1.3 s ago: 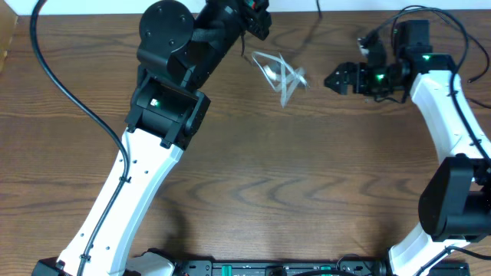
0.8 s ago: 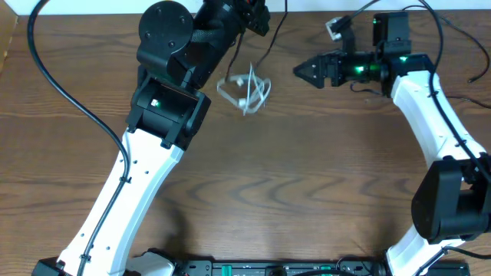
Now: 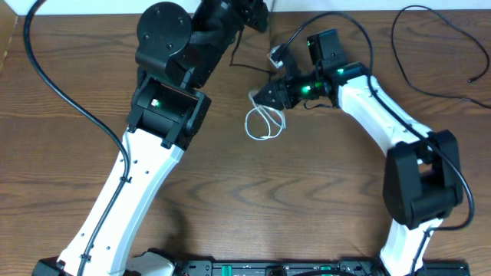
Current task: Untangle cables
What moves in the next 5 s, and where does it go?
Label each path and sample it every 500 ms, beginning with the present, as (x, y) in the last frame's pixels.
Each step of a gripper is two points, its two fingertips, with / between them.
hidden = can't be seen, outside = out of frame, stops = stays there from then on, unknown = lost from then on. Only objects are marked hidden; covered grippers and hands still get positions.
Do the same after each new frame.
white cable: (264, 119) (258, 114) (252, 109) (245, 103) (249, 107) stops
black cable: (254, 51) (248, 50) (241, 50) (235, 50) (229, 59) (224, 68) (240, 77) (271, 91) (275, 103) (303, 83) (372, 68)
robot's left gripper: outside outside outside outside outside outside outside (271, 25)/(272, 26) (285, 47)/(286, 49) (277, 34)/(293, 58) (273, 31)/(294, 60)
robot's right gripper: (256, 100)/(264, 95) (268, 96)/(285, 93) (264, 91)/(279, 84) (259, 78)/(268, 64) (266, 83)/(266, 83) (284, 99)/(300, 94) (294, 83)/(322, 71) (292, 82)/(308, 42) (288, 65)/(291, 54) (331, 2)/(331, 2) outside

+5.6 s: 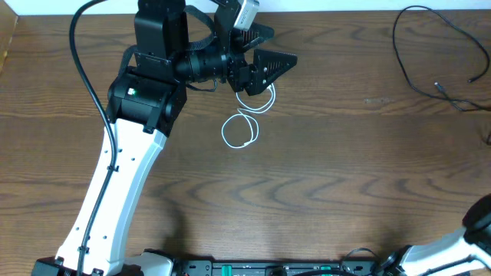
white cable: (249, 110) (249, 110) (249, 110) (249, 110) (249, 110) (249, 110) (249, 110) (325, 82) (429, 55) (449, 109) (460, 131)
black cable: (470, 110) (470, 110) (474, 117) (470, 111) (465, 105) stops
robot's left gripper: (274, 32)/(294, 59) (274, 32)/(294, 59) (274, 33)/(294, 60) (266, 33)/(290, 57) (217, 40)/(255, 51) (160, 54)/(202, 50) (159, 60)/(202, 56) (160, 65)/(203, 61) stops
robot's right gripper: outside outside outside outside (386, 46)/(420, 49) (291, 77)/(314, 73) (268, 96)/(272, 96) (310, 61)/(310, 61) (485, 23)/(485, 23) outside outside

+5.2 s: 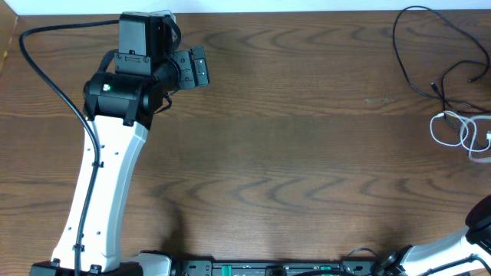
robot's left gripper: (160, 65)/(203, 61) (160, 66)/(203, 62) (160, 66)/(203, 62) (160, 66)/(203, 62) (160, 66)/(203, 62) (160, 66)/(203, 62) (160, 66)/(203, 62) (160, 66)/(203, 62) (160, 66)/(203, 62) (153, 85)/(197, 82) (114, 105)/(160, 96)
robot's right gripper: outside (459, 60)/outside (421, 88)/(469, 89) (423, 95)/(473, 95) (386, 88)/(440, 74) (363, 129)/(412, 116) (354, 156)/(399, 144) (350, 161)/(392, 149) stops

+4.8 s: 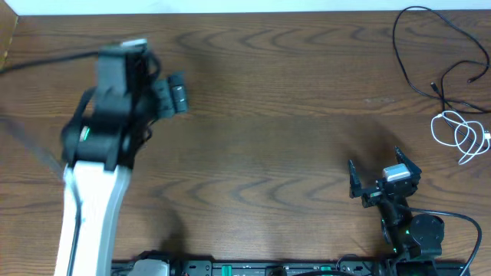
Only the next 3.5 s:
robot's left gripper: (131, 92)/(176, 85) (115, 133)/(159, 125) (128, 156)/(168, 150) (131, 158)/(172, 155) stops

